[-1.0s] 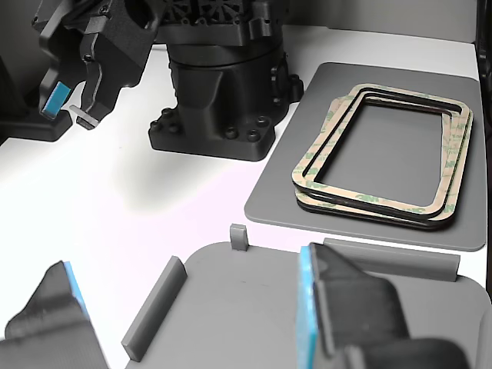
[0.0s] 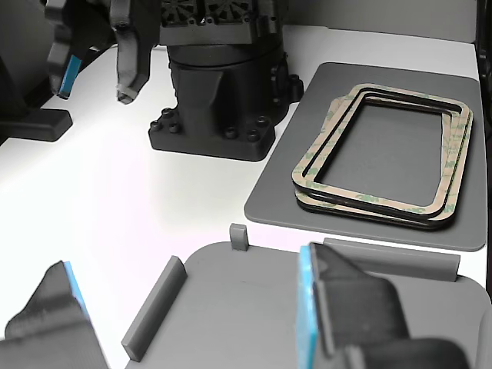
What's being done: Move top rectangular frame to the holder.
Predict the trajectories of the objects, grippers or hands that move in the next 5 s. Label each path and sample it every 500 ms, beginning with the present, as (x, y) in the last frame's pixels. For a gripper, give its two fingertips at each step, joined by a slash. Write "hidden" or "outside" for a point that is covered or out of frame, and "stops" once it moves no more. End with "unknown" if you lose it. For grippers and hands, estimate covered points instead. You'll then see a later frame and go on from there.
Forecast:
rectangular frame with adhesive backing: (391, 146) (391, 146) (391, 146) (391, 146) (391, 146) (391, 146) (391, 146) (391, 146) (392, 143) (394, 137) (397, 131)
left gripper: (63, 97)/(125, 101) (209, 61)/(272, 64) (343, 130)/(376, 118) (395, 168)/(415, 149) (394, 183)/(411, 166) (393, 198)/(407, 182) (391, 204)/(403, 189) (389, 209)/(399, 195) (388, 210)/(397, 197) (389, 203)/(397, 192) (390, 197)/(397, 187)

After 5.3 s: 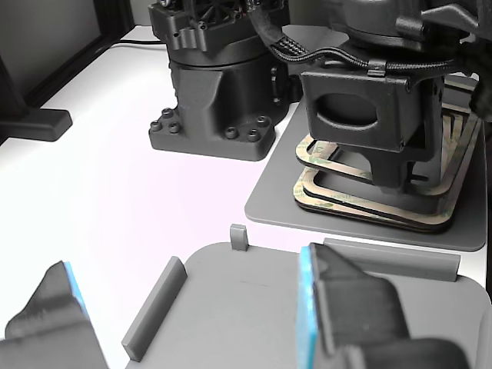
rectangular frame with adhesive backing: (398, 127) (422, 81) (378, 182) (341, 272) (326, 316) (322, 324) (320, 330) (319, 333) (319, 336) stops
left gripper: (391, 193)/(397, 184) (357, 139)/(374, 134) (233, 207)/(252, 210) (132, 270)/(155, 279) (129, 315)/(151, 322) (127, 322)/(148, 330) (120, 324)/(147, 335) (107, 318)/(150, 336) (94, 313)/(152, 337) (80, 282)/(143, 309) (64, 215)/(117, 236)

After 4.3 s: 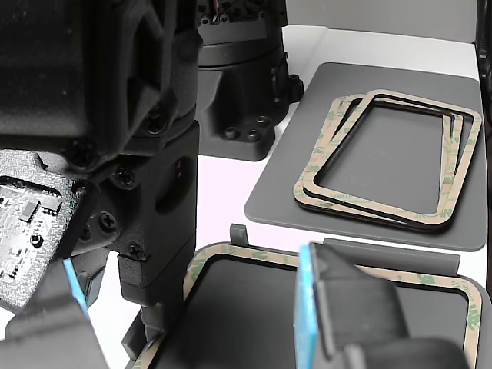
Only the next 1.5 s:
left gripper: (86, 309)/(154, 338) (70, 242)/(127, 265) (55, 175)/(101, 192) (42, 121)/(80, 134)

